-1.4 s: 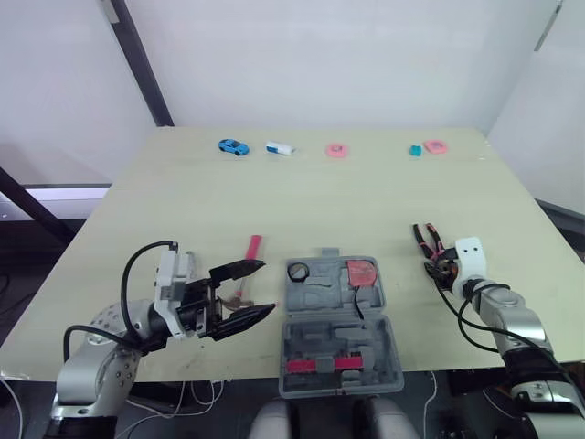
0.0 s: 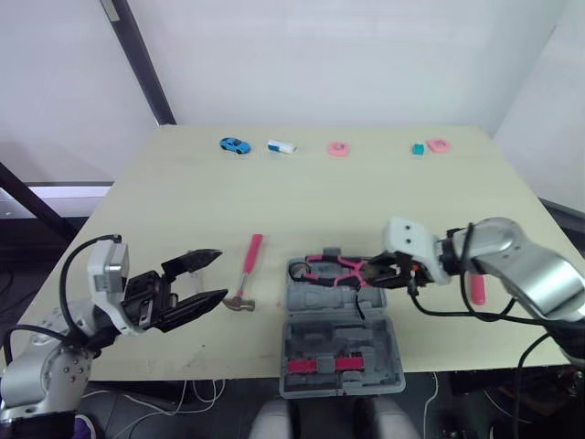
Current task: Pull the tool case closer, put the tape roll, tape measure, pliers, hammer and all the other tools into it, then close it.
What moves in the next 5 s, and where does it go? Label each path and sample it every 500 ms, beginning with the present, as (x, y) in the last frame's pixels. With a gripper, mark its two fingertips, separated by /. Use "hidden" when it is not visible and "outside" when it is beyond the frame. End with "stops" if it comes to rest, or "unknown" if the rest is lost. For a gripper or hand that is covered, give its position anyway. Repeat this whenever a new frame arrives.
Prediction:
pink and black pliers: (340, 272) (332, 280) (323, 289) (316, 296) (316, 296) (315, 298) (313, 300) (313, 301) (316, 302) stops
clear tester screwdriver: (195, 276) (192, 277) (189, 278) (186, 278) (186, 278) (186, 280) (186, 285) (187, 285) (184, 282) stops
pink-handled hammer: (247, 274) (244, 275) stops
pink tape measure: (362, 273) hidden hidden hidden (355, 273) (353, 274) (351, 277) (351, 277) (353, 276) stops
left gripper: (222, 252)/(229, 291) (221, 257)/(228, 296) (220, 262)/(227, 302) (220, 265)/(227, 306) (226, 265)/(232, 306) (227, 267)/(234, 307) (224, 269)/(232, 308) (224, 277)/(235, 310) (211, 291)/(233, 310) (188, 303)/(217, 315) (206, 308)/(228, 316)
right gripper: (360, 269)/(365, 279) (352, 278)/(355, 287) (343, 287)/(345, 295) (335, 293)/(336, 301) (328, 288)/(330, 297) (321, 288)/(324, 296) (316, 291)/(318, 298) (316, 291)/(318, 297) (373, 278)/(367, 287) (476, 307)/(452, 326) (473, 314)/(452, 329)

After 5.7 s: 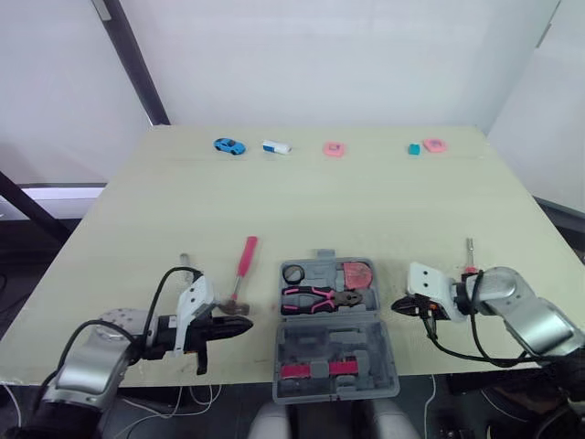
pink and black pliers: (319, 299) (319, 298) (319, 296) (320, 289) (321, 283) (323, 277) (324, 271) stops
grey tool case: (333, 328) (333, 327) (333, 325) (334, 317) (334, 309) (335, 302) (336, 297) stops
pink-handled hammer: (241, 277) (242, 276) (243, 275) (244, 273) (246, 271) (248, 269) stops
black tape roll: (293, 273) (293, 273) (294, 271) (295, 266) (297, 260) (298, 255) (300, 250) stops
pink tape measure: (357, 274) (357, 274) (357, 272) (357, 267) (357, 261) (358, 256) (359, 251) stops
left gripper: (252, 322)/(253, 325) (268, 320)/(268, 323) (280, 317)/(280, 320) (284, 308)/(284, 312) (288, 300)/(287, 303) (291, 293)/(290, 296) (293, 287)/(291, 290) (294, 284)/(292, 287) (294, 283)/(292, 286) (288, 286)/(287, 290) (250, 294)/(258, 301)
right gripper: (392, 305)/(391, 308) (385, 308)/(384, 312) (378, 309)/(378, 313) (377, 302)/(377, 306) (376, 295)/(376, 298) (376, 289)/(376, 292) (377, 284)/(377, 287) (377, 281)/(377, 285) (377, 280)/(377, 284) (387, 279)/(386, 283) (427, 284)/(418, 295)

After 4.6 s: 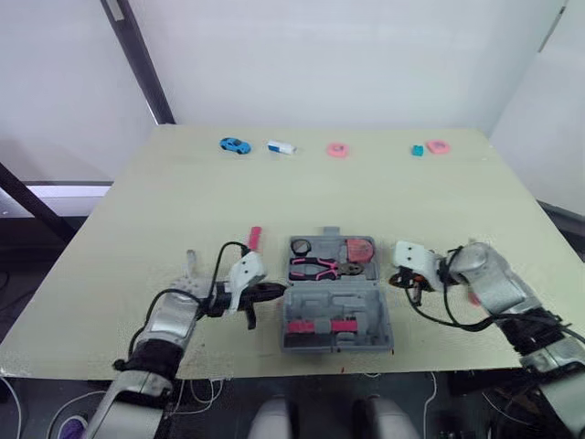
clear tester screwdriver: (194, 274) (193, 274) (192, 274) (192, 274) (192, 274) (193, 280) (192, 311) (199, 321) (202, 323) stops
left gripper: (287, 287)/(286, 291) (241, 295)/(251, 303) (195, 303)/(217, 316) (183, 275)/(212, 284) (189, 276)/(209, 277) (193, 282)/(205, 278) (191, 311)/(198, 309) (199, 319)/(206, 318) (193, 312)/(220, 315) (175, 296)/(206, 315) (187, 302)/(212, 313)
right gripper: (389, 279)/(388, 283) (436, 285)/(425, 298) (482, 291)/(462, 314) (452, 262)/(432, 294) (405, 249)/(390, 290) (367, 240)/(358, 289) (369, 250)/(363, 301) (369, 256)/(365, 309) (366, 261)/(363, 317) (365, 259)/(361, 317) (368, 257)/(366, 314)

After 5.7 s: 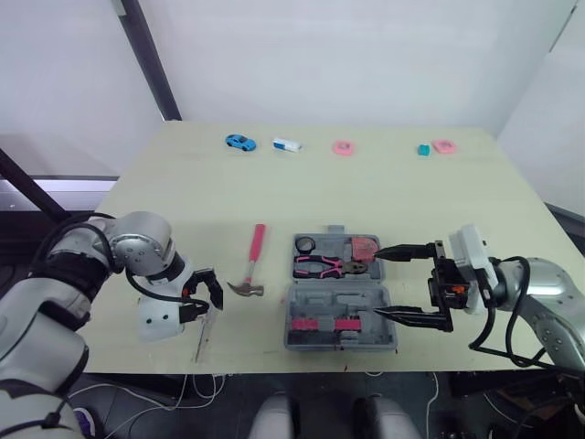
clear tester screwdriver: (205, 327) (198, 328) (191, 328) (184, 337) (190, 334) (201, 307) (209, 293) (211, 296) (213, 297) (211, 294) (237, 288)
left gripper: (203, 309)/(221, 309) (197, 311)/(210, 311) (190, 312)/(198, 312) (188, 332)/(194, 335) (196, 327)/(199, 331) (206, 296)/(207, 301) (215, 284)/(216, 288) (219, 283)/(225, 288) (214, 289)/(224, 291) (207, 295)/(218, 294) (233, 290)/(238, 292)
right gripper: (374, 253)/(372, 309) (374, 253)/(372, 307) (374, 252)/(371, 305) (373, 253)/(370, 306) (372, 253)/(369, 307) (373, 256)/(368, 310) (374, 259)/(369, 313) (374, 260)/(369, 314) (375, 259)/(370, 312) (376, 258)/(371, 310) (389, 257)/(382, 308)

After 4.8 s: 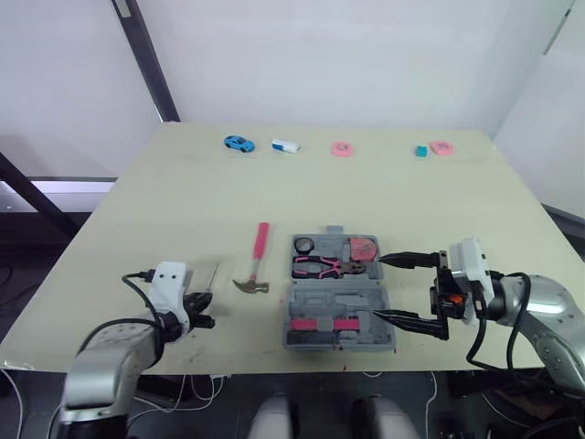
clear tester screwdriver: (207, 293) (282, 282) (313, 288) (328, 291) (330, 290) (330, 288) (330, 286) (332, 286) (330, 288) (327, 289) (325, 289)
left gripper: (206, 294)/(212, 294) (274, 284)/(277, 291) (306, 288)/(308, 293) (321, 291)/(324, 295) (327, 288)/(329, 292) (332, 281)/(334, 285) (337, 274)/(339, 279) (332, 272)/(334, 276) (330, 282)/(332, 285) (298, 258)/(302, 261) (246, 272)/(262, 279)
right gripper: (378, 259)/(372, 311) (406, 254)/(397, 303) (435, 261)/(423, 309) (448, 264)/(434, 312) (448, 265)/(434, 312) (448, 265)/(432, 312) (447, 266)/(431, 313) (441, 265)/(427, 312) (440, 265)/(423, 311) (418, 250)/(395, 284) (432, 266)/(407, 291)

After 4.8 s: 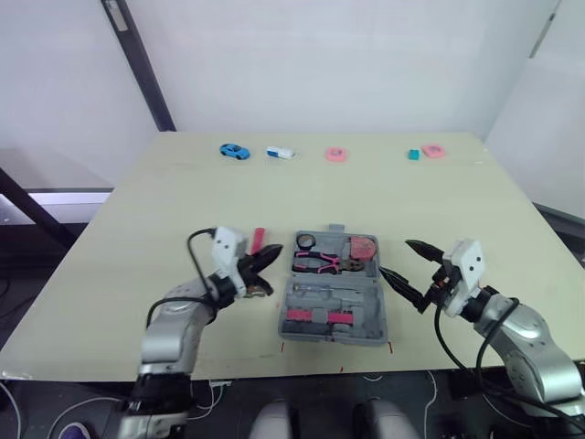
pink-handled hammer: (254, 263) (255, 263) (253, 264) (253, 264) (254, 263) (254, 263) (244, 279) (232, 298) (228, 304) stops
left gripper: (279, 244)/(283, 246) (197, 315)/(229, 327) (199, 303)/(231, 315) (229, 261)/(260, 273) (229, 260)/(263, 265) (247, 268)/(267, 269) (239, 287)/(250, 287) (225, 308)/(236, 308) (219, 296)/(231, 310) (219, 278)/(231, 298) (225, 277)/(234, 284)
right gripper: (405, 241)/(378, 267) (473, 304)/(449, 327) (488, 303)/(463, 328) (441, 257)/(420, 287) (398, 244)/(383, 283) (391, 243)/(378, 284) (389, 247)/(378, 290) (389, 252)/(379, 295) (389, 257)/(379, 300) (387, 259)/(378, 304) (385, 258)/(374, 304)

